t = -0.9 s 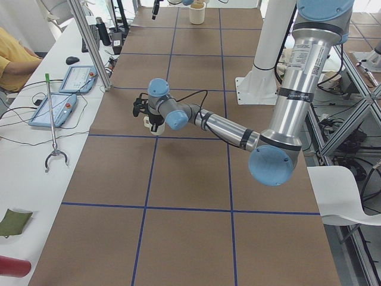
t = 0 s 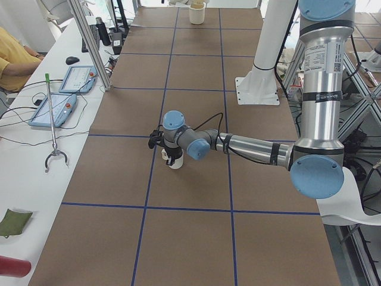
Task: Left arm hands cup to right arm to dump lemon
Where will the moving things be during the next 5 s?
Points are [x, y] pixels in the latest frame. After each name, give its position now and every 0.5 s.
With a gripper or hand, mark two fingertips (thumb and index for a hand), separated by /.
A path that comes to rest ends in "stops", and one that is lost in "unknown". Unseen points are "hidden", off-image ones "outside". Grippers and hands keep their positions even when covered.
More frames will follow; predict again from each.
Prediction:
human hand on the left: outside outside [44, 41]/[47, 40] [42, 43]/[46, 43] [35, 41]/[38, 41] [14, 24]/[13, 20] [11, 21]/[9, 17] [24, 32]/[25, 29] [37, 42]/[40, 42] [41, 46]/[45, 46] [40, 47]/[44, 47]
robot's left gripper: [172, 163]/[173, 162] [172, 169]/[176, 160] [164, 178]/[171, 162] [160, 203]/[170, 185] [166, 214]/[175, 193] [169, 212]/[177, 191] [170, 213]/[178, 192] [171, 215]/[179, 194] stops
robot's right gripper: [163, 5]/outside [172, 6]/[170, 0] [179, 9]/[177, 4] [183, 11]/[181, 6] [185, 12]/[184, 7] [189, 11]/[188, 6] [190, 8]/[189, 3] stops

